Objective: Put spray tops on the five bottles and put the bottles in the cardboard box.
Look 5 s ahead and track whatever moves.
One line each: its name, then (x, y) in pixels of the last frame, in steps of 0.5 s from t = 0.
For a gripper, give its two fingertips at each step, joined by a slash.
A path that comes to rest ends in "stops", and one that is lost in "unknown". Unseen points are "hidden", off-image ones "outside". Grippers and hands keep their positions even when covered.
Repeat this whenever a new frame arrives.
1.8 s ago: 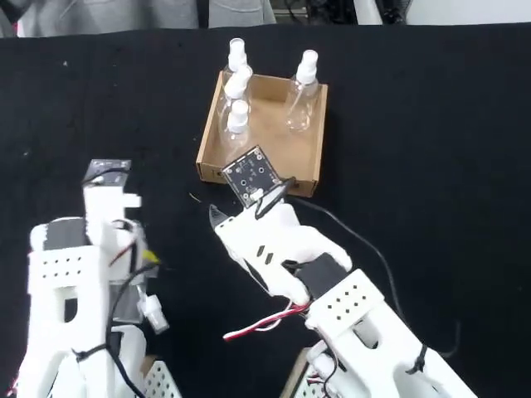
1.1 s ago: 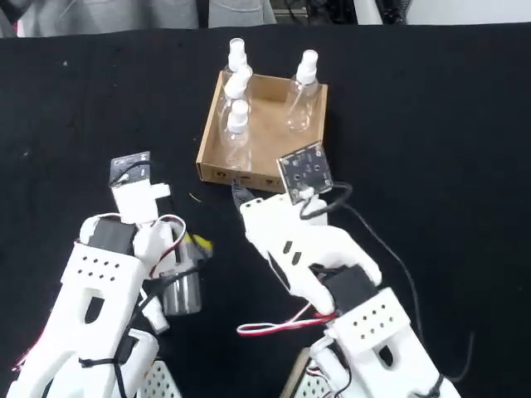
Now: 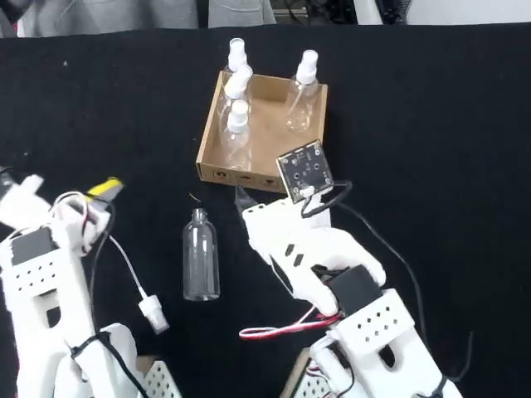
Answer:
clear plastic bottle: (201, 256) (198, 256) (199, 256) (201, 257) (208, 264) (214, 272) (216, 277) (219, 279) (223, 280) (227, 280) (228, 285)
left gripper: (121, 182)/(76, 224) (100, 188)/(60, 232) stops
right gripper: (237, 187)/(287, 175) (209, 218)/(251, 197) (195, 236)/(236, 217) (185, 253)/(225, 235) (188, 262)/(228, 244) (192, 267)/(229, 247) (195, 269)/(225, 248) (196, 269)/(224, 249) (198, 267)/(226, 248) (200, 266)/(227, 248) (203, 273)/(230, 255)

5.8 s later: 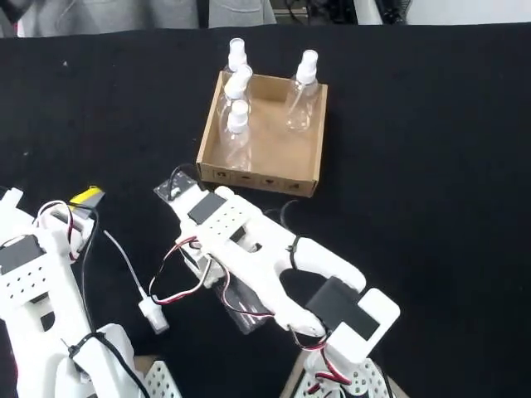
clear plastic bottle: (229, 292) (224, 282) (220, 275) (225, 255) (240, 228) (247, 217) stops
white spray top with tube: (140, 288) (140, 288) (140, 288) (140, 288) (140, 288) (140, 288) (140, 288) (140, 288) (142, 287) (135, 286) (128, 290)
left gripper: (101, 190)/(61, 233) (102, 190)/(61, 233) (115, 197)/(70, 235) (140, 214)/(88, 242) (173, 238)/(113, 253) (186, 261)/(126, 267) (183, 280)/(128, 281) (178, 295)/(131, 291) (165, 288)/(134, 290) (147, 274)/(127, 284) (131, 265)/(113, 281)
right gripper: (207, 285)/(235, 265) (203, 276)/(229, 257) (198, 269)/(226, 249) (201, 247)/(232, 229) (217, 219)/(250, 204) (225, 208)/(259, 194) stops

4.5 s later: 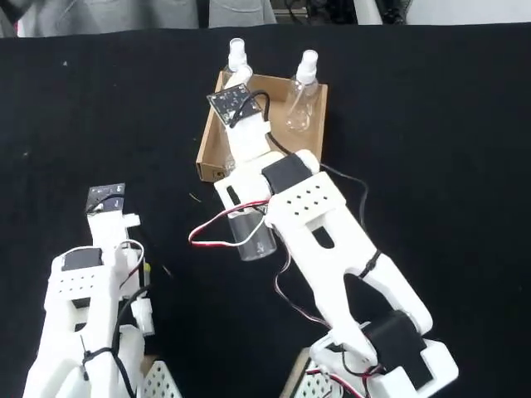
white spray top with tube: (135, 286) (128, 290) (115, 297) (105, 297) (94, 297) (88, 298) stops
left gripper: (147, 274)/(127, 284) (131, 265)/(113, 281) (105, 263)/(87, 281) (87, 260)/(70, 279) (70, 257)/(53, 277) (63, 258)/(43, 275) (81, 270)/(47, 275) (98, 293)/(54, 278) (101, 313)/(65, 283) (116, 321)/(85, 291) (128, 324)/(98, 295)

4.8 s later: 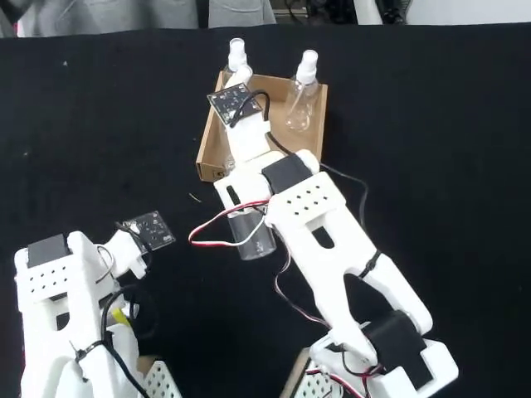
white spray top with tube: (88, 298) (86, 298) (82, 298) (80, 298) (80, 298) (80, 298) (77, 299) (79, 298) (80, 289) (76, 268) (77, 237)
left gripper: (124, 326)/(97, 295) (133, 321)/(98, 294) (140, 307)/(94, 288) (148, 281)/(92, 275) (141, 289)/(87, 274) (126, 312)/(86, 281) (117, 308)/(95, 284) (113, 297)/(100, 282) (106, 283)/(92, 271) (100, 254)/(81, 245) (90, 211)/(69, 209)

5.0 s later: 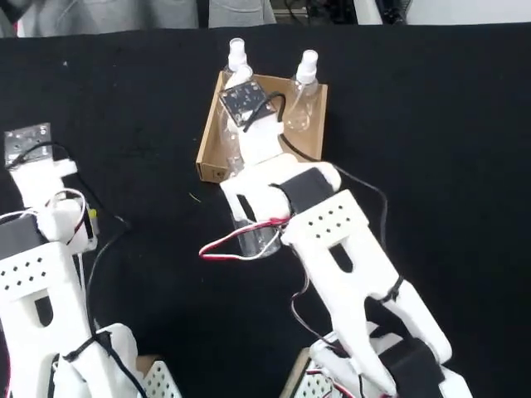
white spray top with tube: (77, 237) (86, 232) (96, 210) (100, 199) (89, 198) (76, 198) (72, 197) (80, 193) (93, 188) (106, 182) (119, 183)
left gripper: (90, 211)/(69, 209) (75, 190)/(57, 201) (80, 169)/(65, 183) (81, 163)/(68, 177) (62, 170)/(54, 184) (42, 177)/(40, 191) (36, 179)/(36, 193) (44, 175)/(44, 189) (59, 167)/(58, 181) (73, 160)/(71, 173) (89, 158)/(85, 171)
right gripper: (226, 199)/(261, 186) (223, 193)/(261, 178) (221, 188)/(261, 171) (222, 188)/(263, 168) (223, 188)/(263, 167) (217, 194)/(258, 169) (217, 205)/(252, 175) (220, 210)/(248, 177) (223, 212)/(242, 177) (227, 214)/(236, 177) (224, 217)/(232, 181)

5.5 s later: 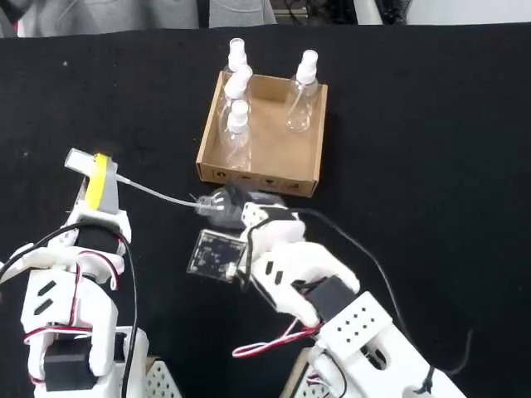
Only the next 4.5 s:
clear plastic bottle: (242, 208) (236, 213) (236, 211) (231, 216) (229, 218) (228, 218) (228, 217) (227, 216) (239, 206) (240, 205)
white spray top with tube: (131, 183) (143, 187) (146, 192) (165, 198) (180, 204) (189, 209) (198, 214) (202, 214) (216, 198) (215, 189)
left gripper: (105, 155)/(98, 169) (115, 158)/(108, 172) (119, 162)/(111, 176) (142, 165)/(133, 178) (164, 170)/(148, 185) (183, 177)/(153, 196) (203, 184)/(157, 208) (208, 183)/(156, 211) (178, 170)/(128, 209) (140, 160)/(96, 211)
right gripper: (221, 221)/(228, 184) (214, 225)/(220, 189) (213, 222)/(220, 187) (209, 226)/(216, 191) (207, 229)/(213, 193) (207, 228)/(212, 192) (207, 227)/(212, 190) (207, 226)/(211, 189) (211, 213)/(221, 177) (204, 210)/(226, 173)

